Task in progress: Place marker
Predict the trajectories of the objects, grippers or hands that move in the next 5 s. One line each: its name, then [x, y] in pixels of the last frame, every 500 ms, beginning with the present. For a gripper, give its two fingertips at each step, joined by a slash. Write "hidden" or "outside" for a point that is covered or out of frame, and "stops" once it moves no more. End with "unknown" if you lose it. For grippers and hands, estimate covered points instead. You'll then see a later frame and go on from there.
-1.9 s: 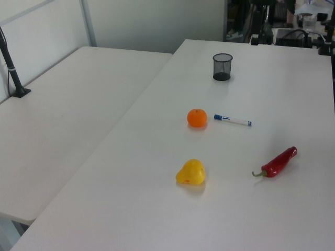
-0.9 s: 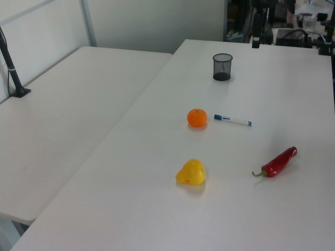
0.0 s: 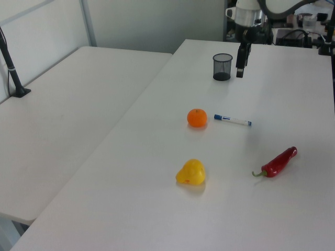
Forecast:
white marker with blue cap: [232, 120] [232, 120] [232, 120] [232, 120] [233, 120] [233, 117] [231, 108] [234, 79] [239, 57] [243, 39] [234, 22]
gripper: [244, 66]/[240, 76] [235, 79]/[230, 91] [232, 93]/[228, 105] [234, 104]/[230, 114] [234, 114]/[232, 122] [233, 118]/[233, 120] [231, 109]/[230, 111] [234, 80]/[232, 82] [239, 57]/[237, 59] [243, 40]/[241, 41] [235, 19]/[233, 20]

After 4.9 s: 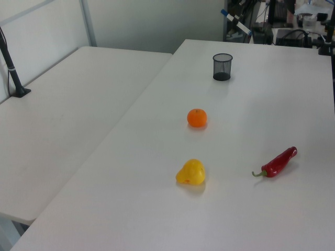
white marker with blue cap: [236, 22] [229, 19] [224, 25] [220, 37] [218, 49] [224, 63] [222, 63] stops
gripper: [236, 23]/[234, 24] [228, 18]/[226, 19] [224, 25]/[221, 26] [219, 40]/[216, 41] [219, 48]/[216, 49] [221, 48]/[215, 51] [226, 45]/[213, 50] [235, 28]/[221, 32] [255, 16]/[240, 18] [266, 13]/[252, 16] [261, 24]/[249, 29]

